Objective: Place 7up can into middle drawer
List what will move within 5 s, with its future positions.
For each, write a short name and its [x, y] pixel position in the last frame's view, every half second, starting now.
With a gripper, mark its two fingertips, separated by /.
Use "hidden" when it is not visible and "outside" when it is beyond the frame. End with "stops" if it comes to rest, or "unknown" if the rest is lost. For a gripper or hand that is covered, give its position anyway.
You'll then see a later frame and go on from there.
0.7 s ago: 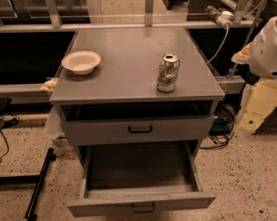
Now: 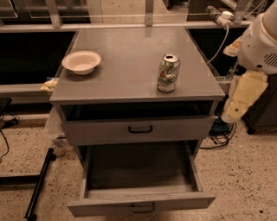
silver and green 7up can: [168, 73] [168, 73] [168, 73] [168, 73] [168, 73] [168, 73] [168, 73] [167, 74] [175, 81] [188, 93] [194, 110]
robot gripper with yellow fingers: [228, 120]/[226, 110] [209, 106]/[208, 96] [194, 92]/[195, 82] [183, 85]/[183, 75] [174, 82]/[174, 72] [167, 82]/[166, 71] [162, 82]/[162, 70] [160, 81]/[161, 71] [168, 88]/[169, 77] [180, 101]/[181, 86] [185, 119]/[185, 101]

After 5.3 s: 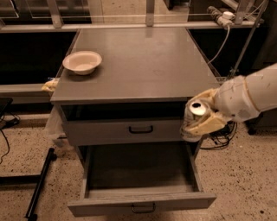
silver and green 7up can: [194, 121] [191, 154] [184, 177] [184, 178] [187, 180] [184, 178] [176, 176] [168, 175] [162, 174] stops
robot gripper with yellow fingers: [185, 131]/[186, 112] [183, 164]/[184, 146] [178, 188]/[178, 170] [178, 189]/[178, 170] [181, 191]/[181, 172] [179, 187]/[179, 171] [170, 185]/[171, 169] [162, 183]/[163, 169] [157, 182]/[158, 168] stops

